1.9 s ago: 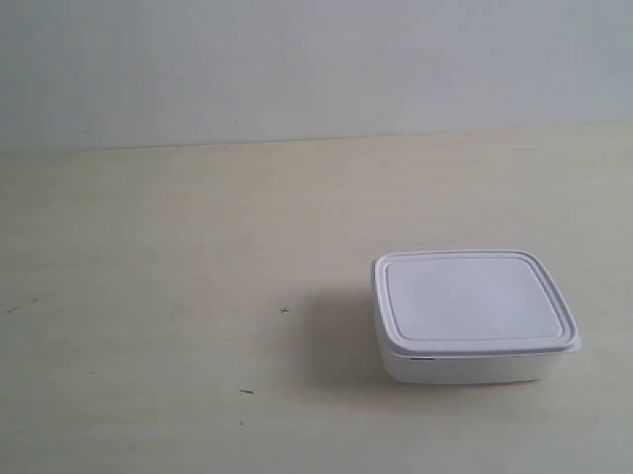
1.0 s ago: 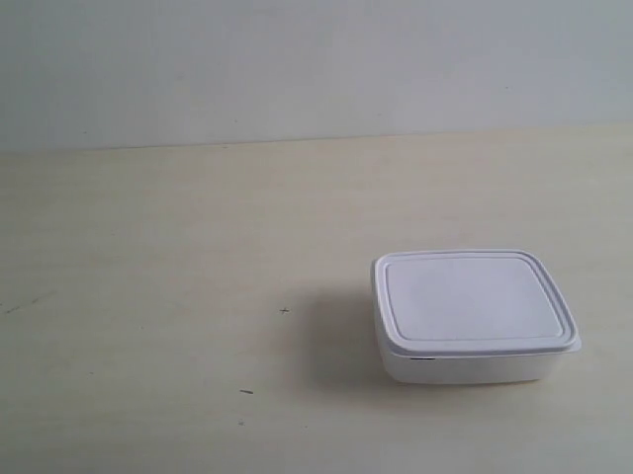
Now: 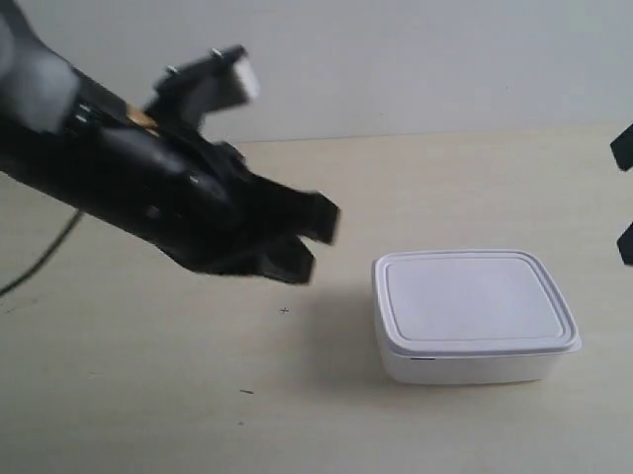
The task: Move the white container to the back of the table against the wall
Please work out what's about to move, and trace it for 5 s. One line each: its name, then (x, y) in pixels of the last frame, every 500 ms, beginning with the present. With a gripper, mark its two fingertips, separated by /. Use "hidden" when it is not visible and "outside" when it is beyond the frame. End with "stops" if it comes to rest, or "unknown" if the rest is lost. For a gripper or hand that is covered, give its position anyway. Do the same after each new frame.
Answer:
white lidded container: (475, 316) (475, 316) (474, 315) (473, 313) (459, 278) (446, 242) (440, 214) (434, 191) (426, 175) (421, 164) (416, 152)
left gripper: (335, 215)/(332, 229) (479, 341)/(475, 355) (534, 388)/(530, 402) (530, 384)/(526, 397) (487, 331)/(484, 341) (473, 286)/(470, 295) (465, 240)/(464, 248) (457, 214)/(456, 222) (441, 200)/(440, 207) (436, 191)/(435, 198) (437, 180)/(436, 187)
right gripper: (619, 244)/(625, 260) (597, 355)/(603, 370) (573, 389)/(578, 405) (546, 373)/(551, 388) (526, 336)/(530, 348) (509, 286)/(512, 296) (489, 252)/(493, 261) (470, 227)/(473, 235) (435, 209)/(438, 217) (432, 195)/(435, 202) (425, 185)/(428, 192)

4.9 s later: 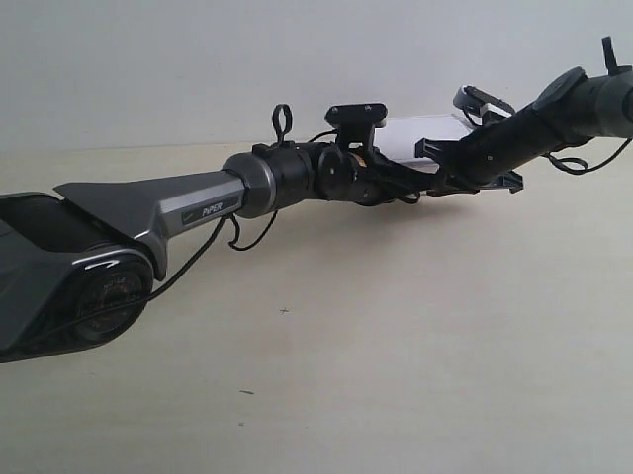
white lidded container: (417, 154) (412, 144) (410, 139) stops
left gripper: (437, 179)/(436, 186) (434, 187)/(433, 194) (435, 188)/(434, 195) (435, 188)/(434, 195) (433, 204)/(432, 212) (500, 168)/(497, 178) (302, 93)/(299, 108) outside outside outside outside
right gripper: (427, 188)/(430, 195) (418, 173)/(421, 180) (415, 167)/(418, 174) (412, 167)/(415, 174) (414, 173)/(417, 180) (458, 131)/(463, 139) (557, 55)/(562, 71) outside outside outside outside

